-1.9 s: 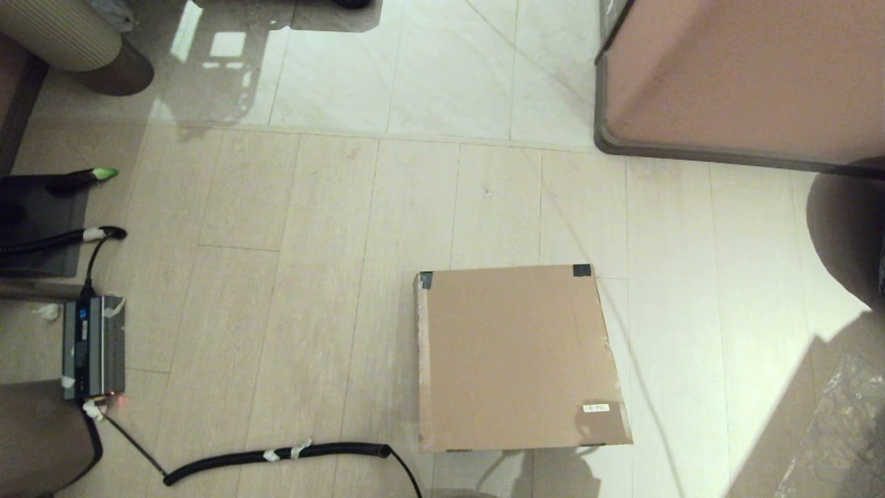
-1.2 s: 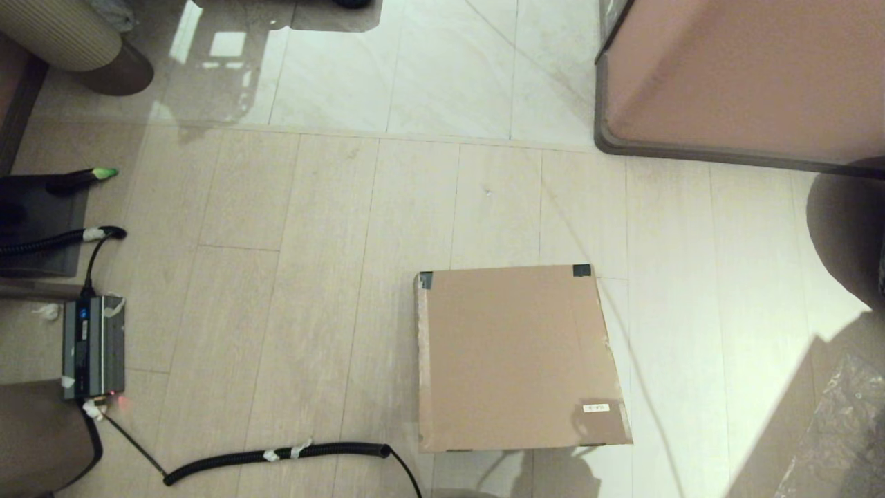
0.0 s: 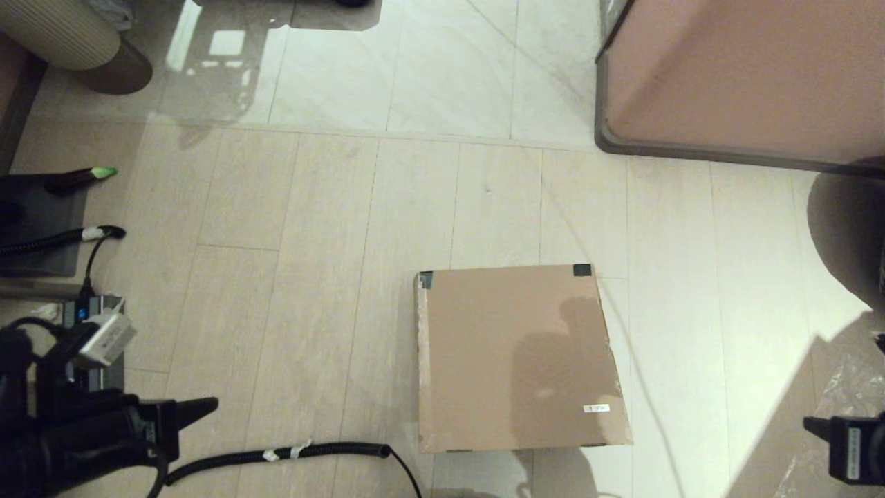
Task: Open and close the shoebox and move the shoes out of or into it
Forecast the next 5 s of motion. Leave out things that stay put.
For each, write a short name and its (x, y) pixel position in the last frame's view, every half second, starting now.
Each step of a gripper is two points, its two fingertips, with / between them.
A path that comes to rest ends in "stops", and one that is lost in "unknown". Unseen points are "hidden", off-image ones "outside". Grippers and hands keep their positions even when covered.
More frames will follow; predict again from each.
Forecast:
robot's left gripper: (203, 407)/(205, 407) (295, 391)/(296, 391) (361, 397)/(362, 398) (393, 384)/(395, 384) (407, 382)/(408, 382) (411, 378)/(412, 379) (422, 371)/(423, 371) (425, 368)/(426, 369) (415, 376)/(416, 376) (411, 377)/(413, 377) (402, 359)/(403, 359)
robot's right gripper: (804, 415)/(807, 415) (686, 363)/(688, 363) (662, 379)/(664, 379) (647, 402)/(649, 402) (629, 411)/(631, 411) (619, 409)/(621, 409) (607, 411)/(609, 411) (606, 402)/(608, 402) (626, 404)/(628, 404) (633, 405)/(635, 406) (637, 399)/(638, 400)

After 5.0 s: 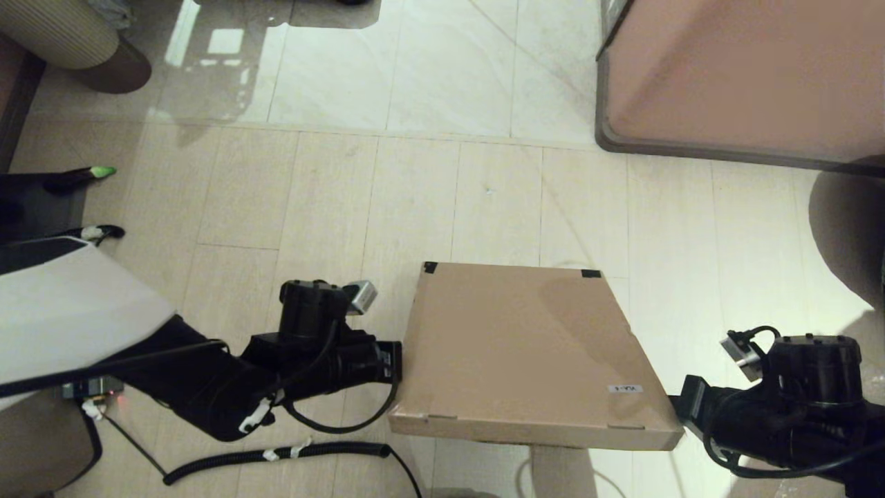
brown cardboard shoebox: (528, 360) (527, 357) (524, 351) (518, 341) (509, 322) (501, 299) (495, 266) (492, 263) (489, 270) (487, 277) (487, 277)
white sneaker: hidden hidden hidden (531, 349) (529, 337) (527, 329) stops
robot's left gripper: (402, 359)/(403, 359) (377, 337)/(379, 337) (350, 314)/(352, 314) (333, 302)/(334, 302) (318, 302)/(320, 302) (322, 301)/(324, 301) (322, 299)/(323, 299) (265, 305)/(268, 305) (159, 349)/(162, 349) (132, 398)/(135, 398) (124, 392)/(127, 392)
robot's right gripper: (637, 399)/(638, 400) (640, 398)/(641, 400) (648, 394)/(650, 396) (644, 345)/(645, 347) (632, 272)/(632, 274) (622, 239)/(623, 241) (607, 211)/(607, 213) (585, 227)/(586, 229) (556, 297)/(558, 297) (505, 293)/(530, 293) (463, 287)/(503, 284)

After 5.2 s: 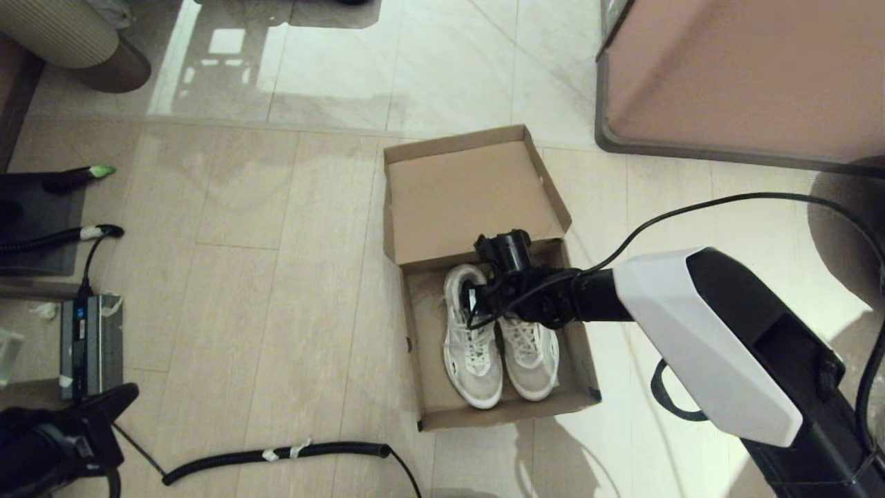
white sneaker: (473, 336) (474, 336) (468, 338) (482, 327) (561, 297) (638, 292) (661, 311) (663, 317) stops
white sneaker: (527, 329) (528, 329) (522, 329) (546, 320) (637, 295) (714, 299) (725, 320) (725, 326) stops
robot's left gripper: (123, 395)/(126, 395) (121, 396)/(124, 395) (123, 402)/(125, 402) (123, 417)/(126, 417) (129, 418)/(131, 417) (131, 394)/(134, 394) (149, 363)/(151, 362) (161, 362)/(164, 362) (160, 360)/(163, 359) (159, 370)/(162, 369) (156, 368)/(159, 368)
robot's right gripper: (460, 296)/(502, 292) (472, 306)/(500, 303) (479, 300)/(488, 299) (485, 280)/(496, 280) (589, 232)/(601, 233) (678, 244)/(690, 247) (689, 273)/(699, 275) (690, 287)/(700, 289) (694, 286)/(715, 290) (692, 278)/(735, 288) (686, 289)/(735, 302)

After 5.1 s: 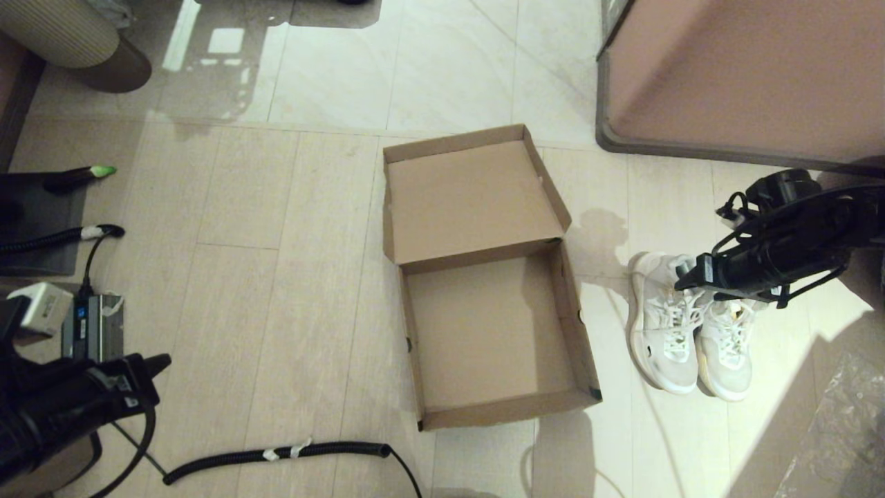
brown cardboard shoebox: (487, 277) (487, 277) (486, 277) (483, 279) (476, 283) (472, 288) (472, 288) (472, 288) (470, 288) (475, 293) (487, 299)
robot's left gripper: (156, 367)/(159, 366) (156, 360)/(158, 359) (161, 359)/(163, 359) (158, 345)/(160, 344) (158, 345)/(161, 344) (165, 349)/(168, 349) (250, 331)/(252, 330) (347, 295)/(349, 294) (374, 303)/(375, 302) (387, 291)/(388, 291) (402, 288)/(403, 287)
robot's right gripper: (678, 285)/(715, 295) (631, 244)/(632, 245) (585, 219)/(586, 220) (556, 215)/(556, 216) (544, 241)/(544, 242) (558, 259)/(559, 261) (568, 254)/(568, 255) (559, 237)/(559, 238) (542, 246)/(542, 247) (541, 255)/(542, 256) (576, 267)/(576, 268)

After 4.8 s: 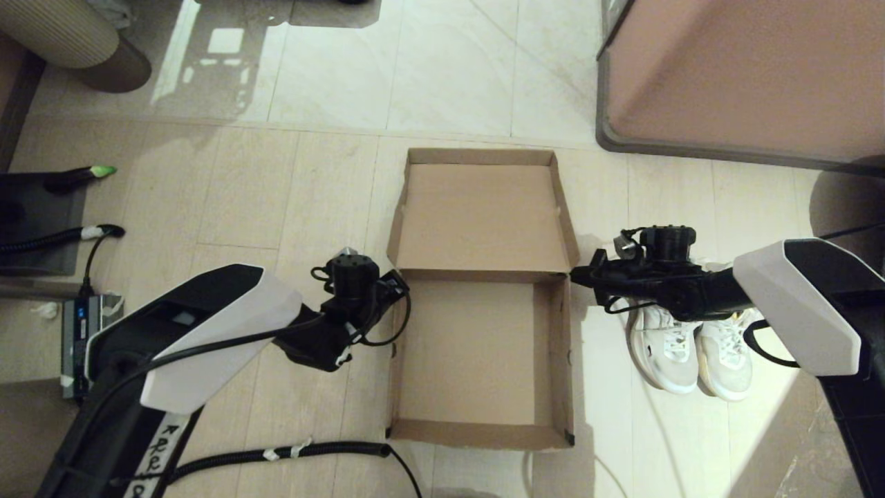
brown cardboard shoebox: (483, 297) (492, 300) (492, 300) (492, 300) (494, 298) (502, 297) stops
robot's left gripper: (396, 286)/(397, 285) (401, 289)/(402, 288) (381, 266)/(382, 265) (376, 233)/(377, 232) (396, 230)/(397, 229) (405, 234)/(406, 233) (384, 225)/(385, 224) (346, 227)/(347, 226) (307, 238)/(309, 237) (293, 235)/(295, 234) (295, 236)/(296, 235)
robot's right gripper: (563, 269)/(563, 270) (581, 262)/(581, 263) (582, 236)/(582, 237) (572, 233)/(572, 234) (569, 224)/(569, 225) (586, 210)/(586, 212) (640, 209)/(641, 210) (732, 200)/(734, 201) (773, 259)/(775, 259) (753, 282)/(755, 282) (717, 279)/(752, 286)

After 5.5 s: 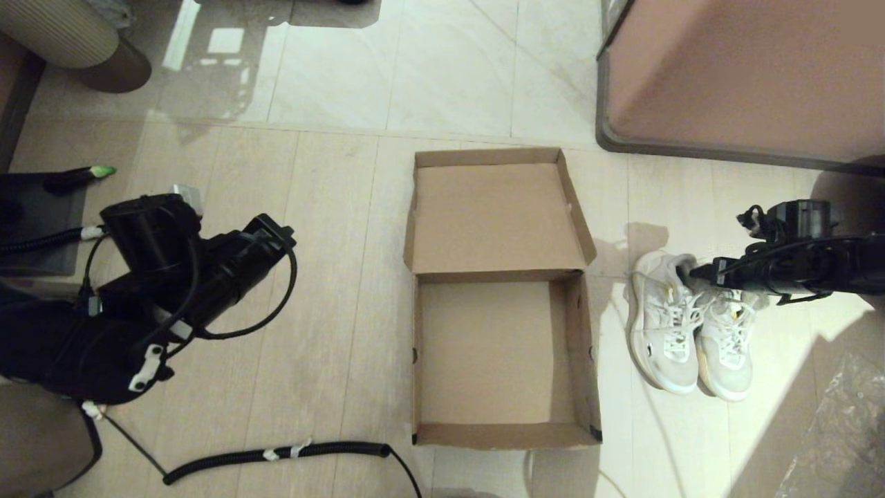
white sneaker: (665, 322) (664, 322) (662, 322) (663, 319) (688, 281) (683, 270) (614, 311) (540, 356) (502, 375) (496, 372) (490, 370)
white sneaker: (723, 329) (722, 330) (720, 331) (721, 331) (748, 293) (748, 291) (677, 322) (600, 355) (560, 370) (552, 368) (544, 367)
robot's left gripper: (287, 237)/(289, 236) (272, 237)/(274, 236) (262, 236)/(263, 235) (253, 234)/(255, 233) (241, 252)/(243, 251) (232, 256)/(233, 255) (218, 254)/(220, 253) (215, 244)/(216, 243) (212, 246)/(214, 245) (213, 243)/(214, 241) (206, 242)/(208, 241)
robot's right gripper: (693, 272)/(739, 280) (673, 286)/(720, 293) (677, 295)/(700, 298) (693, 289)/(709, 291) (737, 265)/(751, 267) (742, 252)/(756, 255) (637, 317)/(650, 317) (556, 341)/(568, 340) (525, 344)/(536, 342) (519, 347)/(530, 345) (515, 349)/(541, 346)

